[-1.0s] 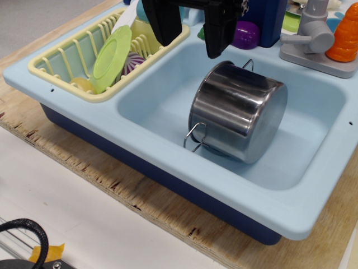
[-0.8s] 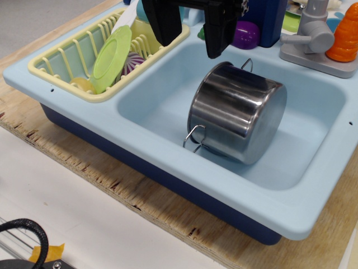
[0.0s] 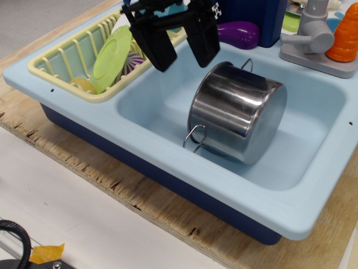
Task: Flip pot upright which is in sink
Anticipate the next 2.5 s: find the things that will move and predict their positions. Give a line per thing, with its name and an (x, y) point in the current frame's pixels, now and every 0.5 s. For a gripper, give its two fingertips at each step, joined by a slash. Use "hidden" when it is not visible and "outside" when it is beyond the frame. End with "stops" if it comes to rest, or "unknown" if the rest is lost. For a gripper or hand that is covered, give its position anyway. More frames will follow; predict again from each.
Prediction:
stainless steel pot: (237, 112) (237, 112) (237, 112) (242, 114) (209, 101) (219, 106)
black robot gripper: (168, 66)/(206, 63) (182, 88)/(216, 75) (209, 105)/(245, 83) (240, 103)/(263, 95) (242, 103)/(249, 106) (252, 104)/(259, 109)

